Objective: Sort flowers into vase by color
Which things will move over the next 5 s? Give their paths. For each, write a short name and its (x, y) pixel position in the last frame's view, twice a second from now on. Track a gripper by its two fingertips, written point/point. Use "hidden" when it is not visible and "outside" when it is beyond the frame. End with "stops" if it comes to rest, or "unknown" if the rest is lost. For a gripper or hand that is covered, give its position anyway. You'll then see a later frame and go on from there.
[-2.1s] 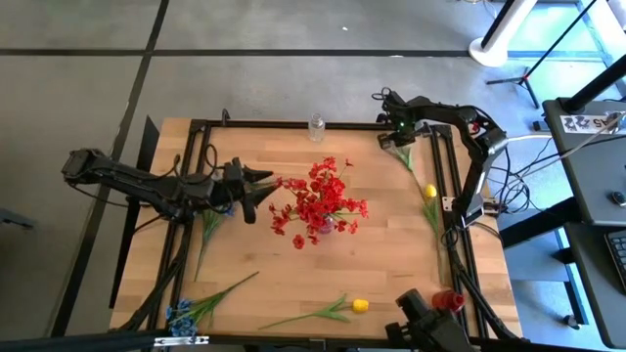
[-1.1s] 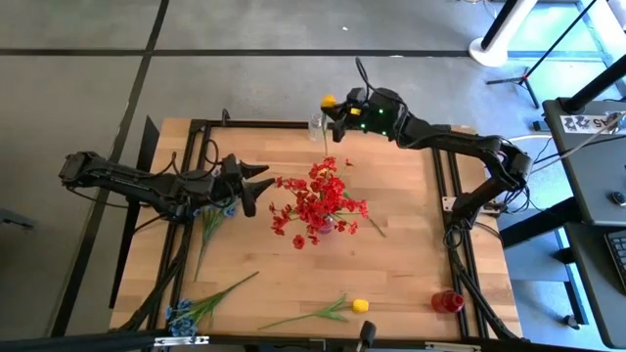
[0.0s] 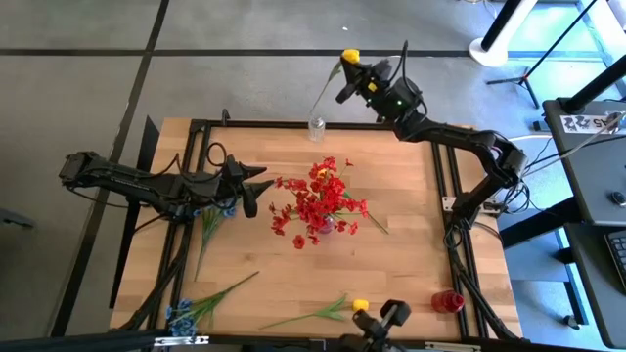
yellow tulip: (336, 73) (337, 74) (336, 77) (335, 78) (333, 85) (330, 95) (328, 105) stops
robot's left gripper: (267, 170)/(273, 181) (267, 171)/(273, 182) (267, 171)/(273, 182) (267, 171)/(273, 182) (267, 171)/(273, 182) (267, 170)/(273, 181) (268, 168)/(274, 180) (272, 182)/(276, 195) (277, 189)/(282, 201) (272, 194)/(277, 203) (271, 193)/(275, 202)
robot's right gripper: (342, 56)/(343, 56) (342, 58)/(342, 58) (340, 62)/(340, 62) (340, 60)/(341, 60) (338, 64)/(339, 64) (332, 92)/(335, 89) (327, 98)/(339, 87) (336, 102)/(349, 86) (342, 172)/(352, 154) (360, 224)/(367, 207) (362, 230)/(368, 220)

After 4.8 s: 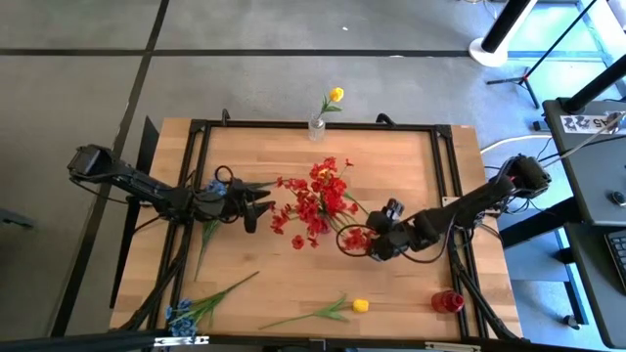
yellow tulip: (348, 198) (348, 198) (348, 198) (348, 198) (348, 198) (348, 198) (346, 177) (320, 131) (290, 106) (266, 112) (265, 114)
robot's left gripper: (271, 194)/(275, 203) (270, 190)/(275, 200) (270, 189)/(275, 199) (270, 189)/(275, 199) (270, 189)/(275, 199) (269, 187)/(275, 197) (270, 187)/(275, 197) (277, 173)/(279, 186) (278, 140)/(278, 155) (301, 124)/(302, 142) (304, 118)/(303, 133)
robot's right gripper: (363, 232)/(371, 217) (365, 227)/(368, 221) (369, 222)/(373, 217) (377, 212)/(380, 205) (381, 233)/(385, 225) (381, 229)/(382, 227) (383, 209)/(383, 209) (383, 160)/(383, 160) (355, 135)/(355, 135) (330, 141)/(330, 141) (329, 138)/(329, 138)

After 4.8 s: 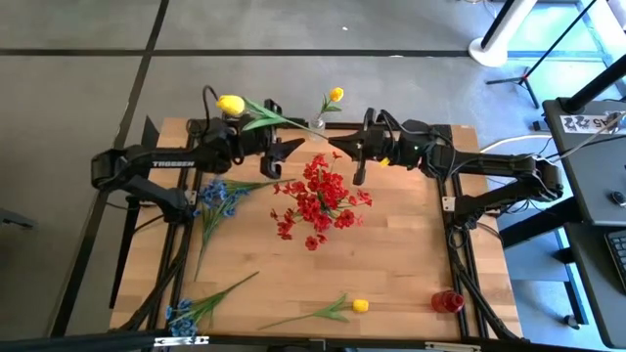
yellow tulip: (262, 115) (269, 112) (276, 103) (285, 85) (291, 71) (293, 75) (302, 84) (299, 91) (303, 91) (309, 89) (308, 89)
robot's left gripper: (304, 121)/(304, 139) (303, 117)/(302, 122) (306, 97)/(306, 97) (297, 77)/(297, 77) (303, 82)/(303, 82) (304, 85)/(304, 85) (312, 95)/(312, 96) (310, 98)/(311, 101) (305, 93)/(308, 100) (272, 91)/(277, 99) (279, 192)/(279, 200)
robot's right gripper: (329, 140)/(329, 140) (329, 138)/(329, 138) (340, 130)/(346, 117) (357, 146)/(363, 131) (357, 157)/(366, 141) (363, 147)/(374, 134) (357, 143)/(370, 131) (355, 145)/(367, 133) (352, 151)/(364, 138) (363, 179)/(371, 164) (372, 258)/(375, 241)

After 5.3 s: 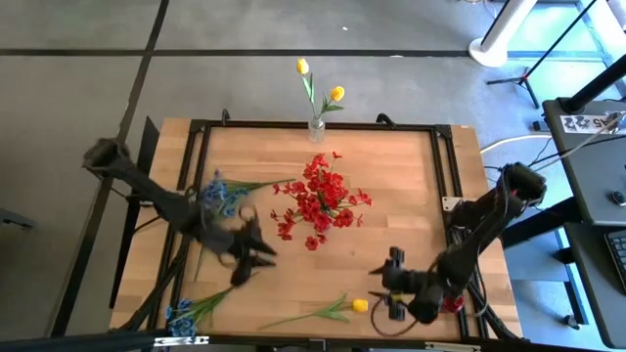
yellow tulip: (328, 312) (328, 312) (328, 311) (329, 307) (336, 301) (343, 303) (344, 296) (344, 300) (339, 297) (363, 284) (417, 262)
robot's left gripper: (277, 255)/(275, 265) (301, 312)/(300, 326) (327, 301)/(328, 315) (326, 304)/(326, 307) (326, 300)/(326, 301) (340, 303)/(340, 304) (339, 298)/(339, 298) (336, 296)/(336, 297) (337, 292)/(337, 297) (306, 316)/(303, 334) (325, 290)/(322, 306)
robot's right gripper: (369, 291)/(370, 273) (365, 303)/(367, 285) (365, 302)/(367, 284) (367, 301)/(368, 283) (374, 302)/(377, 284) (350, 320)/(350, 298) (341, 311)/(344, 286) (339, 305)/(341, 289) (336, 293)/(337, 292) (355, 282)/(355, 282) (412, 260)/(412, 260)

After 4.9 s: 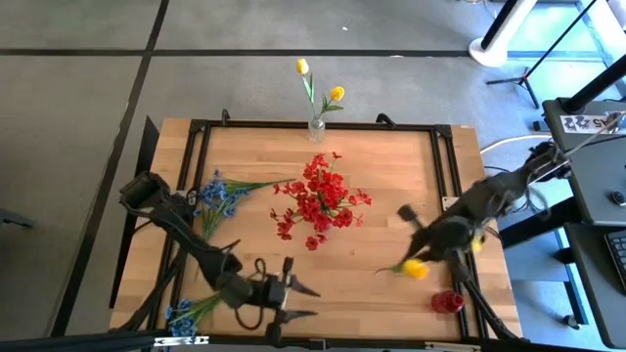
yellow tulip: (406, 268) (462, 241) (452, 206) (414, 132) (380, 73) (361, 73) (342, 73) (336, 73) (333, 79) (327, 87) (321, 96)
robot's left gripper: (319, 298)/(317, 313) (337, 274)/(335, 288) (334, 282)/(331, 296) (324, 284)/(320, 299) (286, 247)/(282, 260) (271, 236)/(269, 248) (266, 222)/(267, 232) (266, 224)/(266, 234) (266, 224)/(266, 234) (267, 221)/(268, 231) (272, 211)/(273, 221)
robot's right gripper: (398, 269)/(398, 269) (458, 238)/(458, 238) (437, 214)/(437, 214) (397, 121)/(397, 121) (377, 69)/(377, 69) (360, 57)/(360, 57) (341, 66)/(341, 66) (340, 63)/(340, 63) (335, 71)/(335, 71) (325, 83)/(326, 83) (324, 84)/(328, 78)

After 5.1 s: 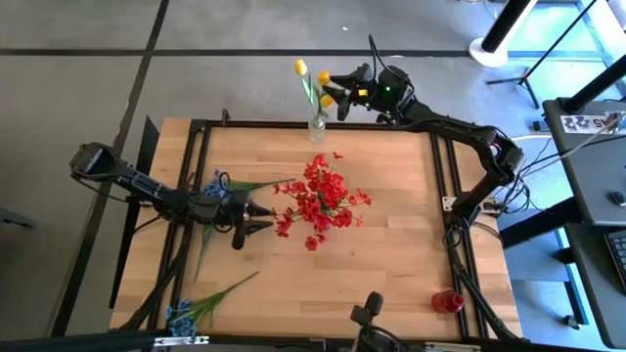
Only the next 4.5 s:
blue flower bunch: (212, 220) (212, 220) (212, 220) (214, 218) (216, 216) (219, 215) (234, 245) (252, 283) (270, 321) (295, 313)
robot's left gripper: (273, 214)/(273, 224) (275, 209)/(274, 220) (255, 191)/(260, 196) (214, 216)/(221, 219) (207, 219)/(214, 222) (219, 216)/(219, 216) (218, 251)/(218, 251) (228, 296)/(228, 296) (261, 329)/(261, 329) (302, 323)/(302, 323)
robot's right gripper: (324, 86)/(329, 78) (332, 89)/(341, 73) (333, 122)/(340, 99) (329, 159)/(330, 133) (335, 171)/(334, 146) (364, 180)/(361, 153) (389, 225)/(378, 197) (409, 270)/(389, 243) (387, 323)/(377, 297) (338, 328)/(338, 300)

